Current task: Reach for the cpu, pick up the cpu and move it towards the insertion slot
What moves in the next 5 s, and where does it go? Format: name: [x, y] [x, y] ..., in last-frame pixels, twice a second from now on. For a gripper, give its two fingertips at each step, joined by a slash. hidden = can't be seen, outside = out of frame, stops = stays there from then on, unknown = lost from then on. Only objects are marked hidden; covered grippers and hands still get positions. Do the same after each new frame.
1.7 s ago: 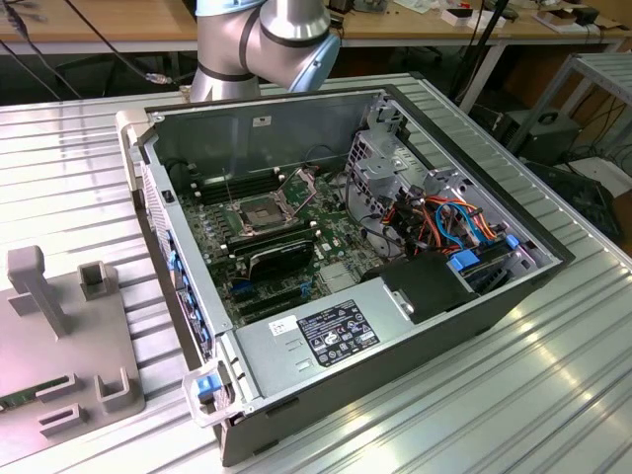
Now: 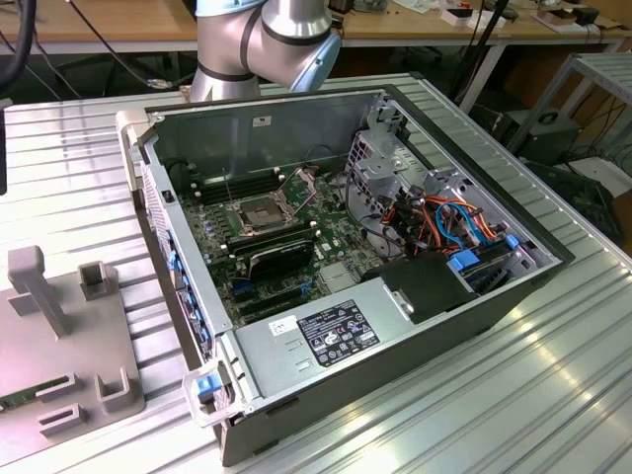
gripper: outside outside outside [1, 227]/outside [8, 226]/outside [13, 225]/outside [17, 224]/outside [21, 224]/outside [26, 223]/outside [30, 222]/outside [34, 221]/outside

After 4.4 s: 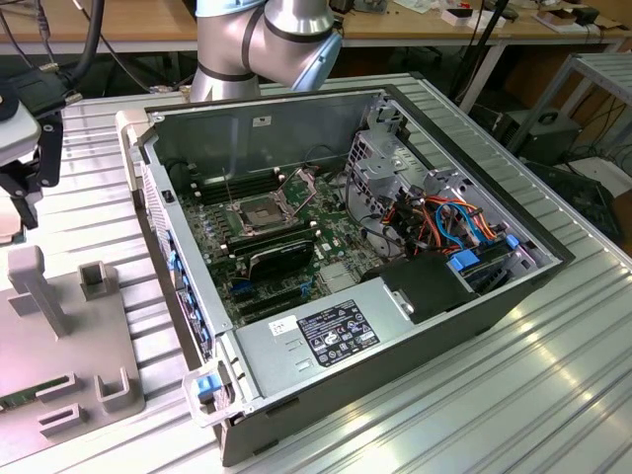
silver square CPU: [0, 225] [2, 224] [5, 223] [7, 222] [10, 221] [16, 220] [26, 218] [34, 216] [42, 215] [49, 214] [55, 212]
gripper: [29, 222]/outside [33, 221]/outside [38, 220]/outside [41, 220]/outside [46, 219]/outside [51, 218]/outside [63, 215]/outside [72, 214]/[7, 225] [79, 212]/[15, 224] [84, 211]/[21, 222] [90, 210]/[28, 221]

